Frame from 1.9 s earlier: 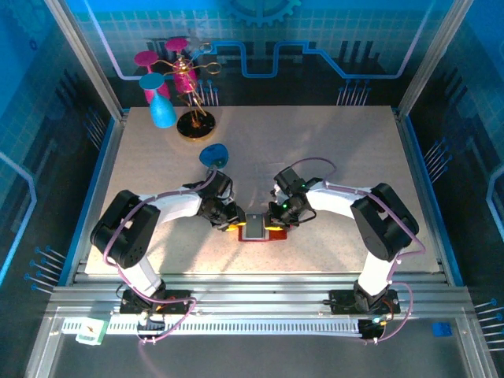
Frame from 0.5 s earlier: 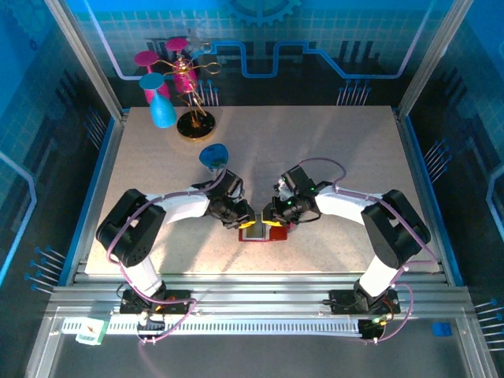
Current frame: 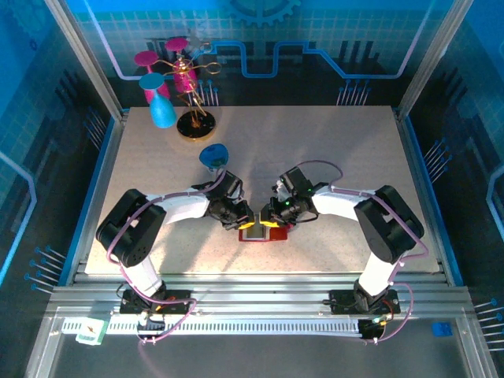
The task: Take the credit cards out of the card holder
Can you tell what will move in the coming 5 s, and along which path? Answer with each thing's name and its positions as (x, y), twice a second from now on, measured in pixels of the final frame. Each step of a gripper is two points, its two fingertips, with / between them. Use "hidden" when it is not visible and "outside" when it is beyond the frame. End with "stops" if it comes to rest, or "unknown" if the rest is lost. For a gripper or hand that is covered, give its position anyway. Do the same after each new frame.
black credit card: (254, 226) (255, 226) (255, 226) (256, 226) (257, 226) (258, 226) (259, 226) (260, 226) (261, 226) (265, 225) (270, 225)
robot's right gripper: (261, 221)/(265, 223) (260, 223)/(264, 225) (260, 225)/(264, 226) (262, 225)/(266, 227) (264, 223)/(268, 225) (264, 221)/(269, 223) (267, 224)/(271, 226) (265, 225)/(268, 227) (267, 225)/(268, 227) (271, 225)/(273, 226) (278, 222)/(279, 223)

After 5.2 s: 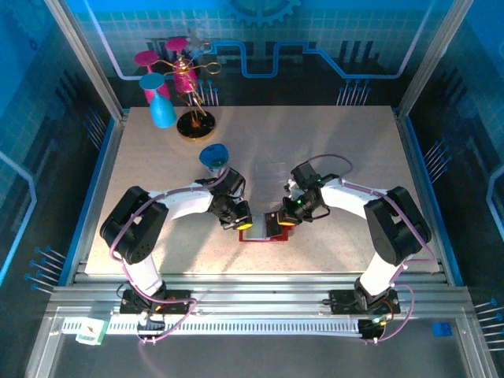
black credit card: (273, 224) (272, 225) (271, 225) (271, 223) (272, 218) (272, 210) (273, 200) (273, 188) (273, 183) (271, 187) (271, 187)
robot's left gripper: (248, 226)/(250, 226) (247, 226)/(252, 224) (248, 224)/(252, 222) (247, 223)/(251, 221) (245, 214)/(250, 212) (232, 202)/(237, 199) (231, 201)/(236, 198) (231, 199)/(236, 196) stops
robot's right gripper: (280, 222)/(281, 223) (276, 224)/(279, 225) (274, 223)/(277, 224) (275, 225)/(276, 225) (277, 221)/(277, 221) (280, 214)/(280, 214) (281, 197)/(281, 197) (280, 181)/(280, 181) (278, 181)/(278, 181) (277, 185)/(277, 185) (275, 184)/(275, 184)

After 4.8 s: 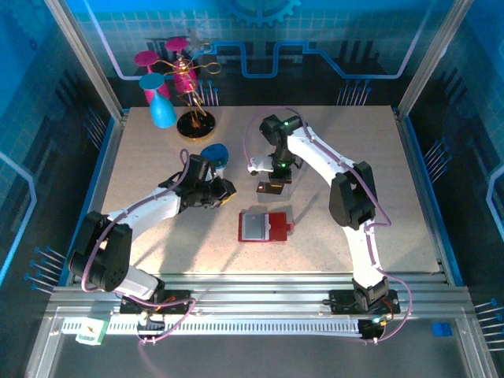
black credit card: (270, 188) (272, 185) (274, 185) (271, 187) (270, 182) (271, 176) (276, 179) (273, 186) stops
robot's right gripper: (275, 184)/(275, 184) (278, 182)/(278, 182) (279, 182)/(279, 182) (276, 185)/(276, 185) (274, 181)/(274, 181) (276, 173)/(276, 173) (281, 178)/(281, 178) (277, 184)/(277, 184) (277, 190)/(277, 187) (276, 182)/(276, 176) (275, 179)/(276, 172)

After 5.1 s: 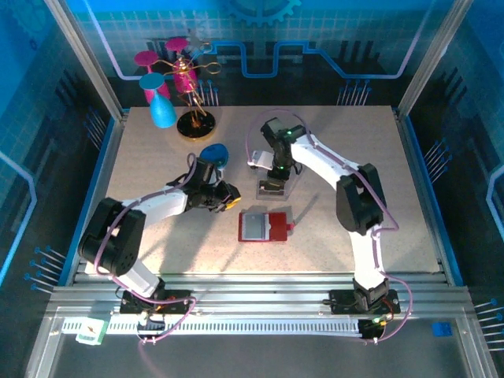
robot's left gripper: (236, 202)/(240, 198) (242, 203)/(246, 200) (243, 210)/(247, 207) (241, 217)/(243, 216) (239, 222)/(241, 221) (240, 223)/(240, 223) (240, 224)/(240, 224) (240, 224)/(240, 224) (238, 223)/(240, 222) (241, 222)/(246, 217) (244, 226)/(252, 220)
robot's right gripper: (274, 181)/(276, 174) (264, 190)/(269, 188) (258, 213)/(263, 215) (254, 216)/(260, 219) (253, 220)/(258, 223) (252, 222)/(257, 225) (254, 225)/(260, 227) stops

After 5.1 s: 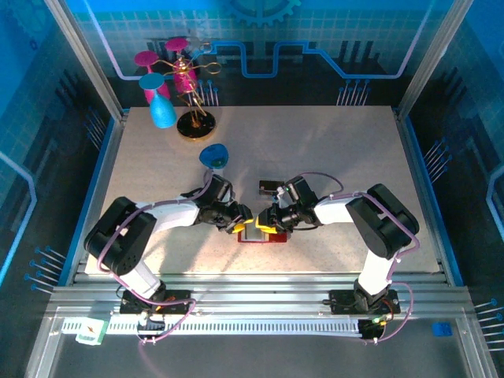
robot's left gripper: (244, 227)/(252, 221) (249, 226)/(256, 221) (254, 219)/(261, 214) (264, 221)/(273, 215) (268, 226)/(281, 219) (270, 228)/(283, 222) (270, 228)/(284, 222) (261, 222)/(274, 214) (246, 226)/(258, 218) (250, 222)/(257, 217) (250, 225)/(254, 222)
robot's right gripper: (257, 225)/(262, 229) (257, 225)/(262, 229) (263, 216)/(269, 220) (285, 203)/(291, 206) (290, 206)/(297, 210) (293, 208)/(300, 212) (294, 207)/(300, 211) (287, 208)/(293, 212) (272, 210)/(278, 213) (268, 216)/(273, 219) (262, 222)/(268, 225)

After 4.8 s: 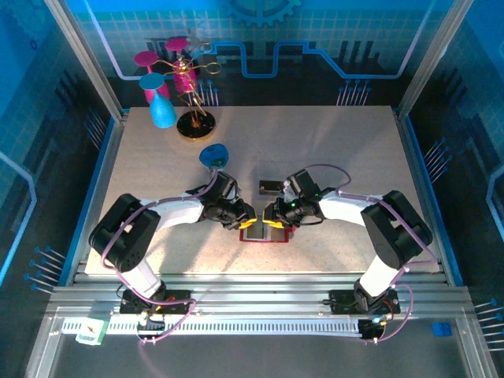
robot's left gripper: (251, 222)/(255, 220) (250, 225)/(253, 223) (250, 225)/(253, 223) (250, 225)/(253, 224) (249, 226)/(252, 224) (248, 226)/(250, 224) stops

